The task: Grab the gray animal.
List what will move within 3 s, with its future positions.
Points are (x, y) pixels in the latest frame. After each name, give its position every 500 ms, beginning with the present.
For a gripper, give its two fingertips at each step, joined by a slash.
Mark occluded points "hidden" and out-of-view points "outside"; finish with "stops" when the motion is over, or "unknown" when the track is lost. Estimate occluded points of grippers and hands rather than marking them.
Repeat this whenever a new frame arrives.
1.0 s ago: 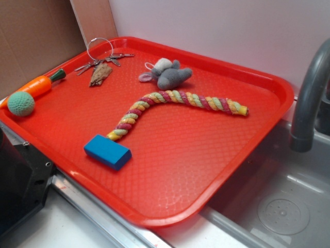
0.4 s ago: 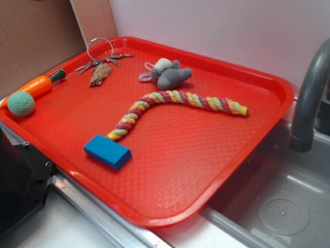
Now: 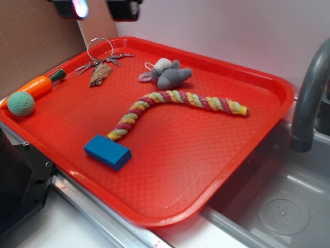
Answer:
gray plush animal: (168, 74) (168, 74) (172, 73) (174, 72) (137, 68) (91, 63) (63, 60)
multicolored twisted rope: (171, 99) (171, 99) (171, 99) (171, 100) (167, 105) (162, 111) (159, 115)
blue rectangular block: (108, 152) (108, 152) (108, 152) (108, 152) (106, 154) (104, 158) (103, 160)
robot's right gripper: (86, 21)/(127, 22) (131, 46)/(167, 43) (146, 70)/(179, 69) (152, 77)/(185, 78) (157, 86)/(186, 87) (125, 81)/(143, 90) (54, 29)/(71, 36)

